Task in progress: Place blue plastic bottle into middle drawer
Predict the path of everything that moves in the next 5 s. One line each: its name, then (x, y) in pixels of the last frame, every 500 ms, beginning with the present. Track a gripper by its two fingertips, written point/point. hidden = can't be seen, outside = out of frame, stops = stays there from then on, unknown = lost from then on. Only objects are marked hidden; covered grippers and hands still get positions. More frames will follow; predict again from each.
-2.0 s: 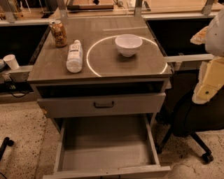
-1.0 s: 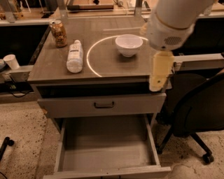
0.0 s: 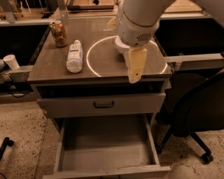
clear blue plastic bottle: (75, 57) (75, 57) (75, 57) (75, 57) (75, 57) (75, 57) (75, 57) (70, 58) (73, 58) (80, 59) (89, 70)
gripper with yellow fingers: (107, 26)/(133, 82) (87, 34)/(119, 75) (79, 38)/(114, 73) (76, 39)/(113, 71) (70, 40)/(110, 66) (60, 41)/(104, 59) (51, 49)/(96, 55) (57, 59)/(83, 62) (62, 62)/(83, 65) (67, 60)/(88, 66) (76, 69)/(95, 79)

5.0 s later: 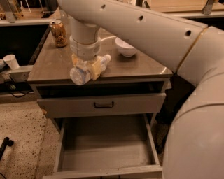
clear blue plastic bottle: (89, 70) (92, 77) (94, 80) (92, 92) (90, 104) (92, 118) (100, 136) (104, 141) (109, 143) (114, 144) (119, 146)
gripper with yellow fingers: (76, 69)/(95, 79) (79, 77)/(95, 88) (82, 79)/(96, 91) (80, 90)/(93, 103) (79, 101)/(89, 116) (81, 114)/(89, 129) (90, 131)/(97, 146) (94, 135)/(101, 150) (99, 137)/(105, 152) (105, 139)/(110, 153) (110, 141)/(114, 154)

